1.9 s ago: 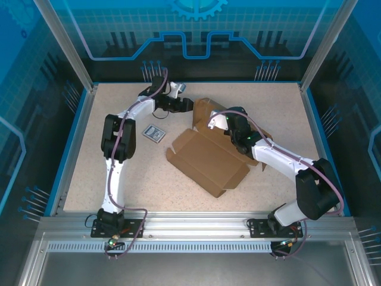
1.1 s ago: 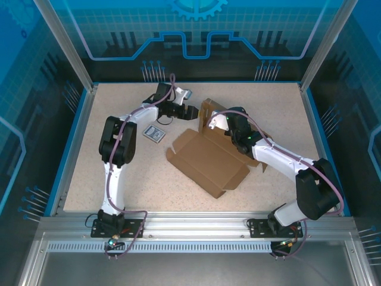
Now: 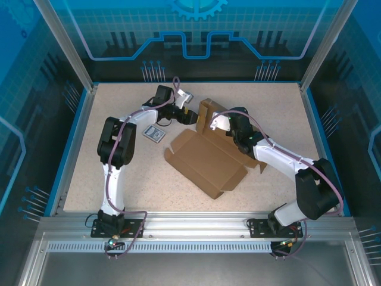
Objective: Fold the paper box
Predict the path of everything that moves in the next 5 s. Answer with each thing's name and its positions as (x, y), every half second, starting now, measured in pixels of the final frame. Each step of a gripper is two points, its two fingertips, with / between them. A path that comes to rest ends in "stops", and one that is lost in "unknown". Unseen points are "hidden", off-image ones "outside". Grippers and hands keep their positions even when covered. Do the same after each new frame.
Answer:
robot's left gripper: (192, 114)/(199, 119) (192, 113)/(200, 118) (194, 110)/(202, 117) (194, 109)/(202, 114) (195, 107)/(203, 111) (197, 106)/(203, 109) (193, 108)/(203, 113) (192, 107)/(201, 111) (192, 106)/(202, 111) (191, 109)/(203, 115) (190, 106)/(199, 111)

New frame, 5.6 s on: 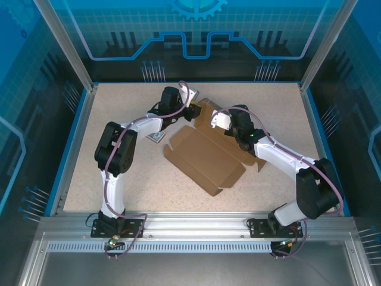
brown cardboard box: (214, 146) (214, 143) (214, 140) stops
robot's left gripper: (197, 106)/(201, 108) (197, 106)/(198, 107) (187, 105)/(188, 105) (185, 107)/(185, 107) stops
robot's right gripper: (231, 116)/(231, 116) (231, 116)/(232, 113) (226, 120)/(233, 108) (232, 114)/(250, 102) (240, 119)/(259, 116) (234, 117)/(250, 116) (232, 110)/(244, 113) (239, 114)/(253, 118) (238, 139)/(254, 141) (237, 142)/(253, 145) (235, 137)/(250, 140)

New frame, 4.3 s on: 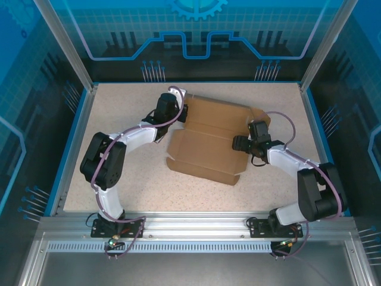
robot's right gripper: (237, 143)/(253, 146) (236, 140)/(252, 143) (233, 133)/(247, 134) (229, 135)/(241, 137) (227, 136)/(240, 137) (232, 131)/(246, 131) (247, 127)/(263, 127) (285, 115)/(303, 120) (269, 128)/(282, 133) (260, 130)/(272, 135) (254, 132)/(266, 135)

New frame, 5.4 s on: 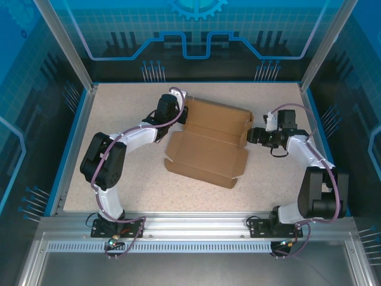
robot's right gripper: (248, 137)/(260, 140) (245, 132)/(255, 133) (240, 127)/(248, 126) (240, 126)/(248, 124) (239, 129)/(247, 128) (241, 126)/(248, 125) (245, 127)/(252, 127) (238, 125)/(248, 124) (239, 124)/(248, 122) (240, 121)/(248, 120) (239, 118)/(247, 117)

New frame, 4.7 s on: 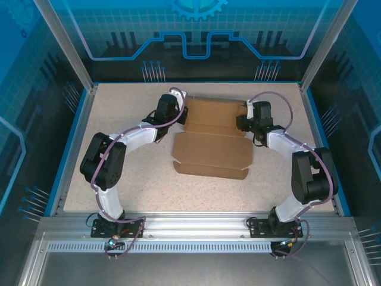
robot's right gripper: (239, 119)/(248, 118) (241, 117)/(248, 117) (248, 117)/(255, 117) (251, 117)/(259, 116) (246, 116)/(255, 115) (244, 116)/(255, 116) (237, 116)/(252, 115) (240, 111)/(257, 110) (242, 113)/(259, 110) (239, 111)/(254, 107) (233, 108)/(246, 103)

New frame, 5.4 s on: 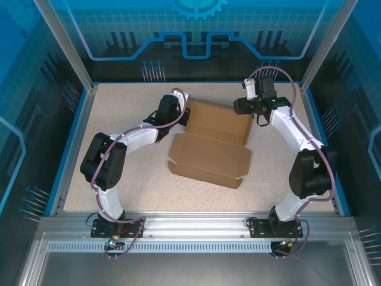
robot's left gripper: (186, 109)/(186, 109) (185, 110)/(187, 110) (183, 111)/(188, 114) (179, 116)/(188, 120) (173, 105)/(185, 108) (179, 99)/(187, 97) (182, 105)/(189, 103) (184, 106)/(189, 105) (185, 106)/(189, 105) (183, 107)/(190, 105) (174, 106)/(183, 103)
robot's right gripper: (237, 106)/(250, 103) (237, 112)/(249, 110) (236, 115)/(247, 113) stops

